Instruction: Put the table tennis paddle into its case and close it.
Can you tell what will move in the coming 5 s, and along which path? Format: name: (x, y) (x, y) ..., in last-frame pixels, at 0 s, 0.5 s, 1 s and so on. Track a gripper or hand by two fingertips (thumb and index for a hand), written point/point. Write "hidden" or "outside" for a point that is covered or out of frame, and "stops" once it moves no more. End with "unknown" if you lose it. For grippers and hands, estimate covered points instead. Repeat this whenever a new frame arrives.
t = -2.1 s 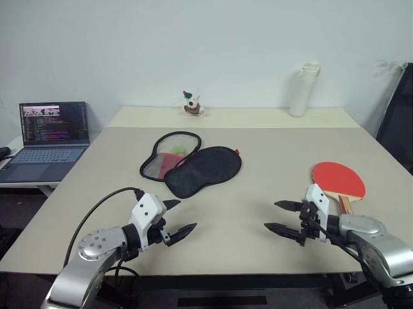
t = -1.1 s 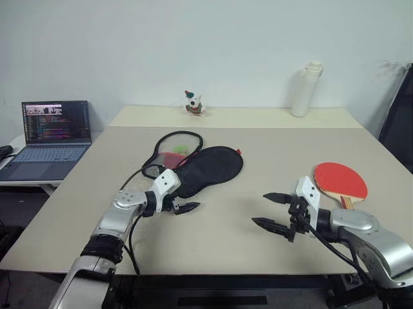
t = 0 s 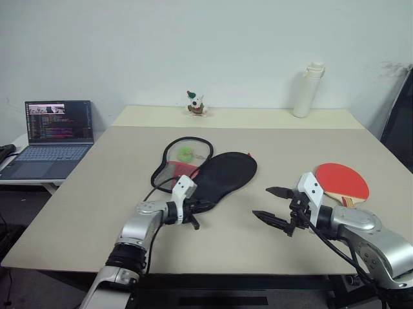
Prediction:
red and black paddle case: (205, 172) (223, 174) (222, 176) (224, 176) (220, 176) (224, 179) (240, 188) (242, 184) stops
red table tennis paddle: (343, 187) (339, 186) (338, 186) (340, 186) (336, 185) (337, 185) (336, 185) (336, 185) (335, 185) (334, 184) (330, 181)
green ring zipper pull: (186, 154) (198, 159) (196, 159) (197, 158) (194, 159) (198, 160) (211, 165) stops
left gripper: (212, 202)/(215, 205) (238, 197)/(241, 201) (204, 186)/(213, 200) (186, 183)/(199, 196) (188, 184)/(202, 198) (192, 185)/(205, 201) (199, 189)/(210, 205) (202, 189)/(213, 207) (204, 192)/(215, 210) (210, 191)/(219, 209) (213, 183)/(221, 204)
right gripper: (265, 189)/(252, 211) (273, 188)/(259, 208) (267, 187)/(251, 200) (251, 192)/(236, 203) (234, 186)/(226, 203) (242, 198)/(239, 202) (270, 204)/(268, 207) (281, 191)/(276, 194) (314, 172)/(298, 180) (336, 177)/(326, 190) (330, 193)/(320, 196)

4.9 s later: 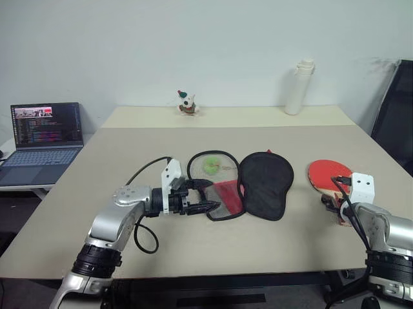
red and black paddle case: (241, 185) (240, 185) (240, 185) (240, 185) (240, 185) (241, 185) (241, 185) (241, 185) (243, 185) (269, 178) (267, 183)
red table tennis paddle: (334, 184) (315, 167) (296, 151) (271, 161) (266, 171) (265, 177) (266, 177) (265, 177) (268, 177) (270, 178) (266, 177)
left gripper: (214, 183)/(221, 204) (213, 183)/(220, 204) (212, 183)/(220, 204) (211, 184)/(219, 205) (210, 185)/(219, 206) (210, 186)/(219, 207) (205, 185)/(214, 205) (179, 183)/(182, 187) (195, 183)/(197, 186) (257, 153)/(259, 156) (250, 158)/(253, 160)
right gripper: (334, 195)/(323, 198) (318, 182)/(308, 185) (302, 170)/(293, 173) (277, 180)/(269, 182) (270, 187)/(261, 189) (272, 194)/(263, 196) (274, 190)/(254, 189) (276, 171)/(257, 185) (283, 169)/(264, 183) (320, 182)/(300, 196) (316, 180)/(296, 187)

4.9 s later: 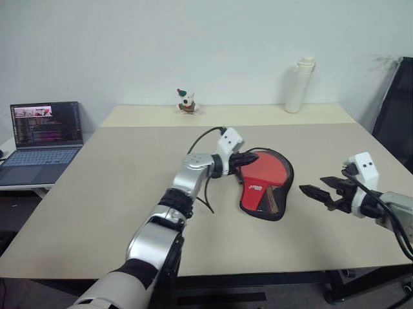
red and black paddle case: (266, 183) (270, 183) (265, 183) (261, 181) (243, 196) (239, 209) (243, 214) (242, 214) (241, 214) (240, 214) (244, 214)
red table tennis paddle: (265, 177) (269, 177) (264, 176) (261, 176) (242, 190) (238, 201) (242, 205) (241, 205) (240, 205) (239, 205) (242, 205)
green ring zipper pull: hidden (215, 164) (211, 165) (209, 165) (208, 168) (209, 174) (212, 176) (210, 176) (210, 176) (209, 176) (212, 175)
left gripper: (257, 154)/(259, 156) (223, 174)/(225, 176) (218, 174)/(220, 176) (213, 181)/(215, 183) (208, 202)/(209, 205) (208, 209)/(209, 212) (207, 210)/(209, 213) (201, 193)/(205, 198) (193, 167)/(207, 175) (192, 164)/(208, 173) (175, 171)/(191, 181)
right gripper: (319, 179)/(299, 187) (301, 186)/(284, 187) (278, 187)/(273, 189) (273, 188)/(270, 191) (257, 204)/(254, 207) (254, 216)/(251, 219) (258, 221)/(255, 224) (280, 207)/(266, 210) (271, 194)/(253, 201) (243, 178)/(225, 192) (234, 188)/(217, 204)

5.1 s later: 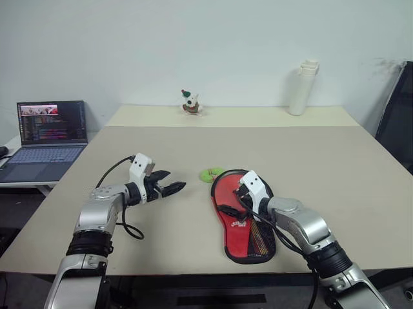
red and black paddle case: (245, 214) (242, 214) (241, 214) (241, 215) (241, 215) (242, 215) (244, 219) (247, 221) (249, 223) (246, 223) (244, 220)
red table tennis paddle: (243, 205) (241, 205) (240, 205) (240, 206) (240, 206) (241, 206) (243, 209) (245, 211) (247, 214) (245, 213) (243, 211)
green ring zipper pull: (213, 175) (210, 175) (209, 174) (210, 174) (212, 173) (221, 158) (237, 158) hidden hidden (275, 185) (270, 188)
white headset: hidden hidden hidden hidden hidden hidden hidden (4, 129) (8, 146) hidden hidden
left gripper: (171, 173)/(187, 183) (194, 166)/(210, 176) (201, 173)/(213, 182) (205, 175)/(212, 180) (209, 176)/(212, 178) (218, 161)/(221, 163) (234, 159)/(237, 161) (256, 163)/(258, 165) (272, 174)/(274, 176) (273, 172)/(278, 176) (255, 153)/(266, 166)
right gripper: (233, 192)/(217, 207) (231, 193)/(214, 208) (230, 194)/(214, 208) (231, 193)/(216, 205) (231, 192)/(218, 202) (233, 194)/(220, 204) (235, 207)/(221, 218) (235, 215)/(221, 226) (236, 219)/(221, 229) (234, 219)/(219, 230) (244, 213)/(228, 226)
human hand: outside outside outside outside outside outside outside (2, 119)/(15, 131) (4, 138)/(24, 147) (1, 147)/(18, 152) outside

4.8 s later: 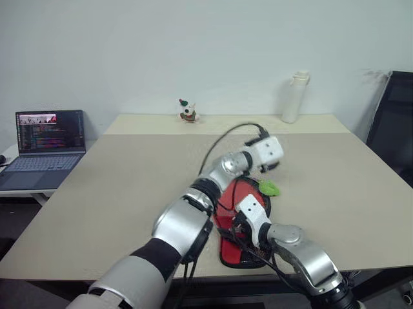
red and black paddle case: (243, 221) (245, 219) (245, 219) (244, 218) (245, 219) (248, 221) (250, 224) (252, 227) (251, 228) (248, 227) (247, 227)
red table tennis paddle: (242, 212) (243, 209) (243, 209) (243, 209) (243, 209) (247, 211) (250, 214) (253, 217) (252, 218) (249, 217) (248, 216)
green ring zipper pull: (268, 189) (272, 186) (271, 187) (269, 186) (271, 183) (282, 198) (292, 237) (301, 276) (290, 273) (283, 275) (281, 276)
left gripper: (268, 153)/(279, 164) (234, 153)/(245, 171) (239, 174)/(248, 194) (240, 183)/(248, 202) (240, 184)/(248, 203) (244, 185)/(252, 205) (246, 187)/(255, 206) (248, 188)/(258, 207) (248, 186)/(258, 206) (231, 168)/(240, 186) (214, 176)/(222, 195)
right gripper: (232, 218)/(217, 229) (261, 205)/(245, 223) (269, 187)/(254, 202) (270, 183)/(262, 191) (271, 184)/(268, 188) (285, 200)/(282, 204) (295, 240)/(293, 244) (306, 279)/(303, 285) (296, 270)/(291, 282) (290, 203)/(281, 212) (281, 192)/(273, 197)

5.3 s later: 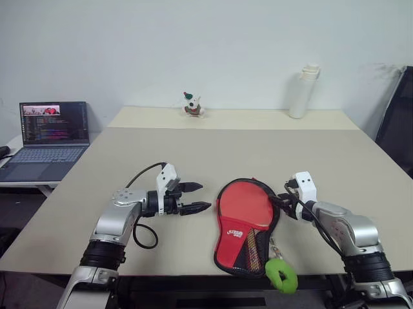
red and black paddle case: (247, 227) (242, 225) (236, 221) (233, 218) (239, 219) (238, 218) (238, 218) (239, 219) stops
red table tennis paddle: (248, 216) (242, 214) (236, 211) (232, 208) (237, 209) (237, 209) (237, 209) (237, 209) stops
green ring zipper pull: (281, 276) (277, 271) (274, 262) (273, 252) (278, 254) (277, 253) (281, 250) (299, 241) (292, 267) (285, 294) (279, 299)
left gripper: (203, 186)/(212, 205) (203, 184)/(211, 203) (205, 184)/(213, 203) (209, 183)/(218, 203) (224, 180)/(233, 200) (240, 188)/(247, 208) (243, 189)/(248, 210) (243, 191)/(248, 211) (244, 192)/(249, 212) stops
right gripper: (274, 196)/(268, 198) (266, 191)/(263, 194) (256, 184)/(253, 187) (250, 176)/(246, 180) (260, 180)/(248, 188) (278, 227)/(266, 244) (285, 239)/(272, 256) (296, 238)/(293, 240) (296, 268)/(293, 271) (296, 297)/(294, 301) (290, 299)/(288, 304)

